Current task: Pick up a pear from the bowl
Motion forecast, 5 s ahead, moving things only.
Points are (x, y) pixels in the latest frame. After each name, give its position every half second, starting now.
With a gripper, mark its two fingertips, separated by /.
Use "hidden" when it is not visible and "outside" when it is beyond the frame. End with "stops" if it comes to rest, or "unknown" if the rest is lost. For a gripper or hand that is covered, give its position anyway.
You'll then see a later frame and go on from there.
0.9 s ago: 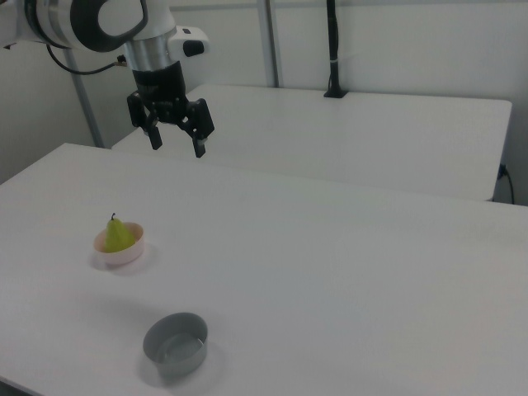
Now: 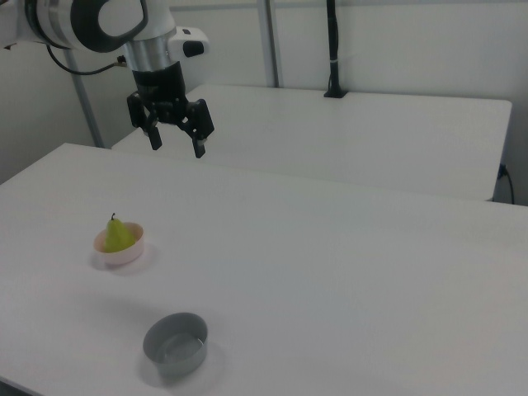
green pear: (119, 237) (119, 237) (119, 237) (119, 237) (119, 237) (119, 237) (118, 237) (118, 237) (120, 220) (135, 195) (157, 168)
gripper: (200, 155)/(160, 149) (190, 154)/(146, 153) (156, 160)/(113, 162) (140, 179)/(103, 177) (136, 210)/(102, 206) (127, 225)/(94, 221) (129, 234)/(99, 230) (130, 241)/(107, 238) (133, 227)/(110, 225) (138, 187)/(114, 184) (162, 165)/(136, 164)

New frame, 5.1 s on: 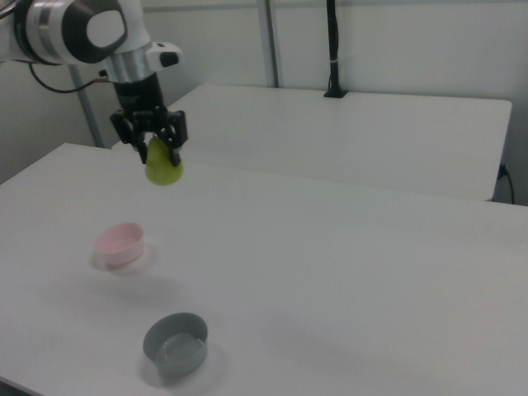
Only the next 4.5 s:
green pear: (163, 161) (198, 187) (233, 214) (241, 232) (246, 249) (251, 266) stops
gripper: (177, 164)/(150, 162) (222, 174)/(194, 173) (248, 215)/(222, 211) (265, 259)/(239, 254) (264, 268)/(239, 262) (269, 266)/(233, 257) (252, 232)/(215, 222) (222, 192)/(184, 182) (203, 168)/(168, 156) (209, 158)/(170, 150)

